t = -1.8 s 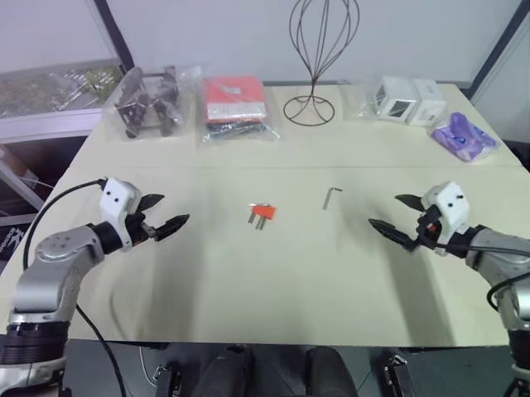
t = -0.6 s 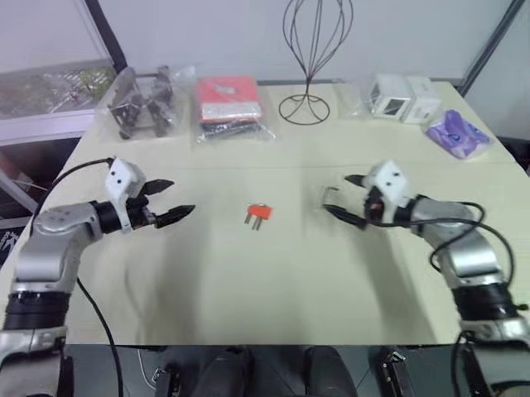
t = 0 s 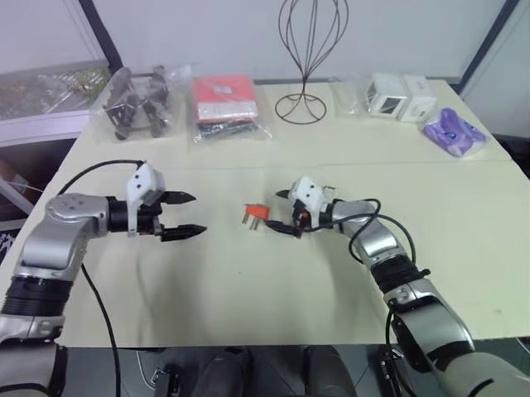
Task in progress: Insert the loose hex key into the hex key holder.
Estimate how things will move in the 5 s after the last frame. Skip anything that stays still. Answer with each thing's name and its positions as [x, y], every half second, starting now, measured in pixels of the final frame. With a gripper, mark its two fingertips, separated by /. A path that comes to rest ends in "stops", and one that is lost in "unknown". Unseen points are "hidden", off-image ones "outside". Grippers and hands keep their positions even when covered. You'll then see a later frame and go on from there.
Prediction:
orange hex key holder with keys: [256, 214] [250, 214] [264, 172] [265, 153] [261, 152] [260, 155] [262, 154] [263, 156] [258, 162] [236, 180] [232, 191]
left gripper: [196, 198]/[207, 228] [200, 197]/[214, 226] [211, 179]/[225, 205] [234, 155]/[247, 177] [254, 143]/[267, 164] [266, 152]/[273, 160] [265, 148]/[274, 160] [270, 150]/[276, 157] [267, 157]/[271, 160] [245, 176]/[248, 180] [241, 188]/[244, 192]
right gripper: [275, 194]/[264, 222] [261, 206]/[254, 222] [273, 162]/[273, 178] [272, 143]/[277, 158] [269, 142]/[274, 158] [268, 145]/[272, 160] [270, 145]/[274, 160] [271, 142]/[275, 170] [283, 144]/[282, 180] [318, 163]/[298, 192] [317, 177]/[295, 196]

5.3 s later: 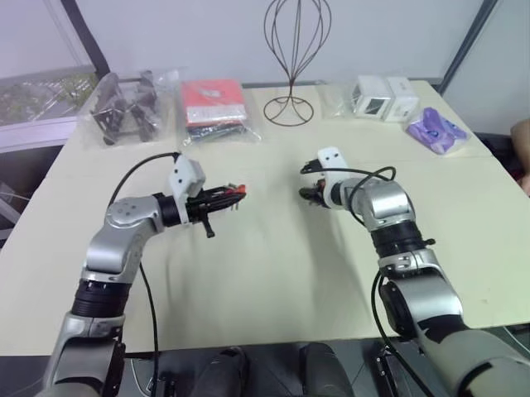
orange hex key holder with keys: [234, 194] [237, 192] [252, 180] [269, 163] [273, 158] [274, 159] [276, 163] [278, 159] stops
silver L-shaped hex key: [312, 197] [306, 177] [282, 124] [274, 118] [275, 121] [278, 121] stops
left gripper: [243, 190]/[246, 194] [245, 188]/[250, 192] [261, 177]/[265, 180] [277, 159]/[282, 162] [281, 153]/[286, 156] [282, 155]/[287, 158] [284, 160]/[289, 163] [286, 156]/[291, 159] stops
right gripper: [313, 177]/[298, 192] [303, 175]/[297, 179] [279, 118]/[276, 120] [271, 111]/[268, 114] [272, 115]/[269, 117] stops

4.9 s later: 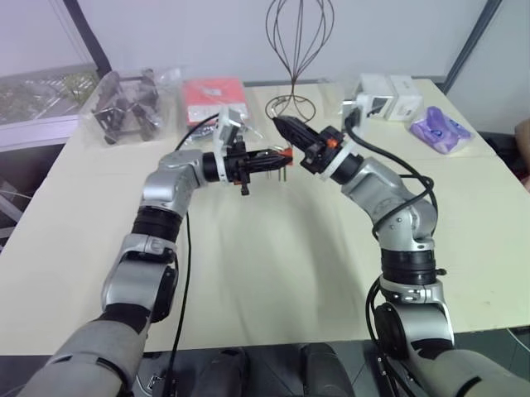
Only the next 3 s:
orange hex key holder with keys: [280, 160] [281, 160] [282, 159] [282, 156] [274, 149] [272, 157] [261, 191]
silver L-shaped hex key: [281, 122] [279, 123] [280, 121] [281, 122] [285, 134] [282, 153] [270, 193]
left gripper: [288, 156]/[292, 160] [289, 156]/[293, 160] [291, 155]/[295, 157] [290, 151]/[294, 153] [282, 143]/[287, 145] [280, 152]/[284, 155] [267, 189]/[272, 190]
right gripper: [276, 116]/[272, 118] [274, 117]/[271, 120] [276, 114]/[272, 117] [277, 115]/[274, 118] [282, 126]/[279, 128] [296, 134]/[279, 145] [313, 189]/[296, 218]

